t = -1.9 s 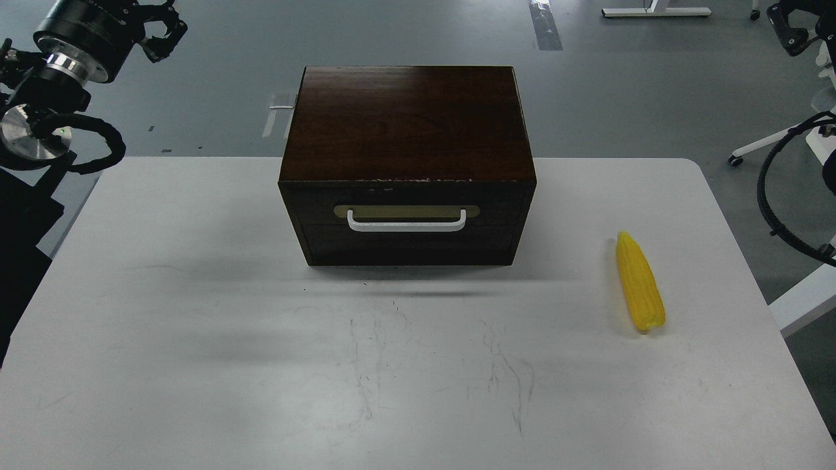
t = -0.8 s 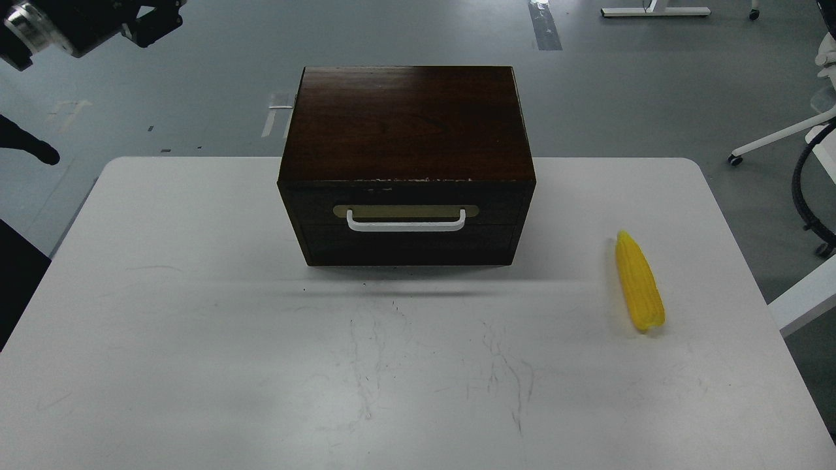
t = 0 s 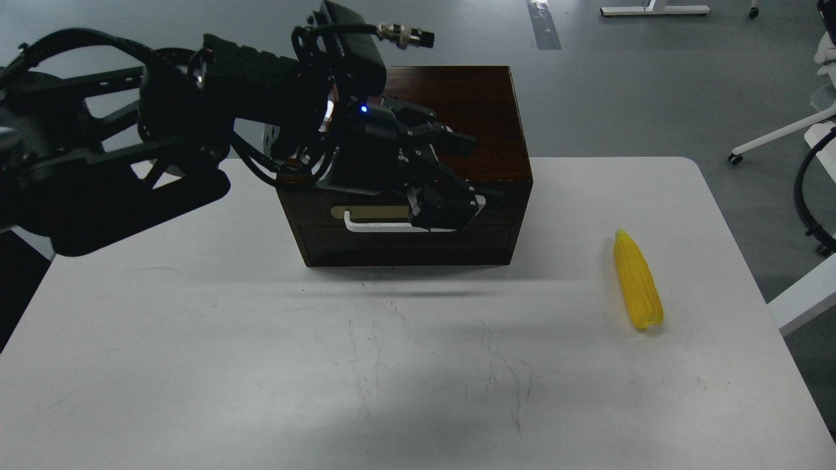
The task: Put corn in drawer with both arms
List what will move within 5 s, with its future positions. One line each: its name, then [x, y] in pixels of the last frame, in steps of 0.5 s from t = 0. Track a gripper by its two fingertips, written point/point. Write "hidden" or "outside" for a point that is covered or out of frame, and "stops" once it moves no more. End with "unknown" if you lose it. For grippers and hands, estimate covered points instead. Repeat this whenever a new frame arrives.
dark wooden drawer with white handle: [406, 209] [406, 209] [406, 209] [406, 209] [406, 209] [406, 211] [407, 216] [408, 221] [408, 225] [408, 229] [408, 234]
robot's left gripper: [502, 192]/[477, 141] [458, 243]/[444, 191] [438, 248]/[425, 199] [408, 255]/[396, 210] [401, 263]/[389, 218] [405, 271]/[395, 225] [409, 293]/[402, 245] [413, 297]/[407, 248] [419, 307]/[414, 257] [419, 313]/[415, 262] [419, 326]/[417, 273]

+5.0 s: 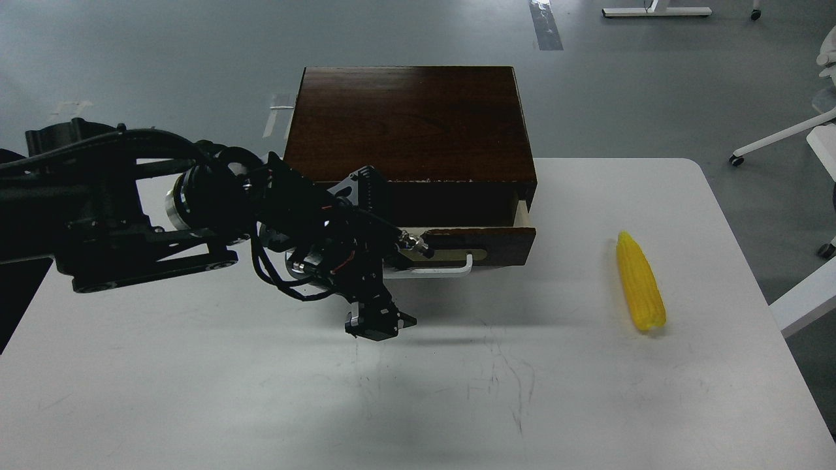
yellow corn cob: [640, 282] [640, 282] [640, 282] [640, 282] [640, 282] [640, 282] [640, 282] [654, 221] [594, 62] [470, 107] [406, 182]
robot's left gripper: [419, 327]/[417, 274] [422, 330]/[421, 271] [475, 139]/[440, 106] outside outside outside outside outside outside outside outside
robot's right gripper: outside outside outside outside/[791, 45] [676, 158]/[716, 180] [637, 212]/[679, 220] [621, 251]/[645, 253] [644, 216]/[644, 216] outside [394, 95]/[394, 95] [391, 176]/[391, 176]

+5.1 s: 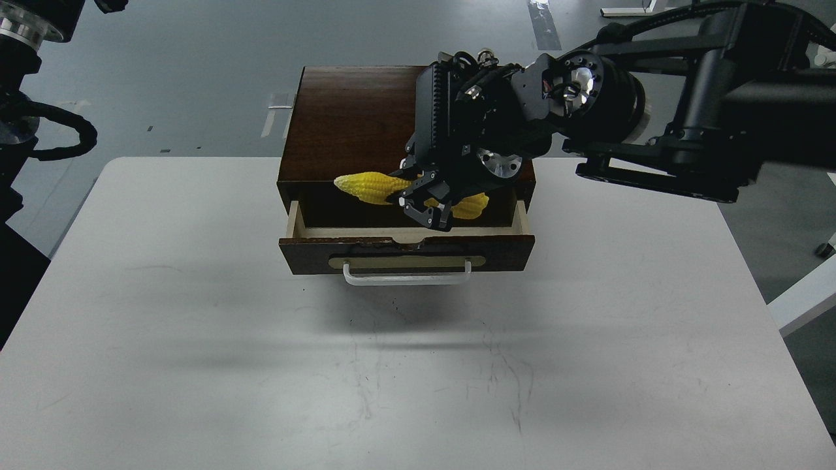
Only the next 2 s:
yellow corn cob: [411, 196] [421, 211] hidden hidden hidden
robot's right gripper: [394, 188]/[395, 186] [404, 230]/[407, 172] [349, 186]/[371, 122] outside outside

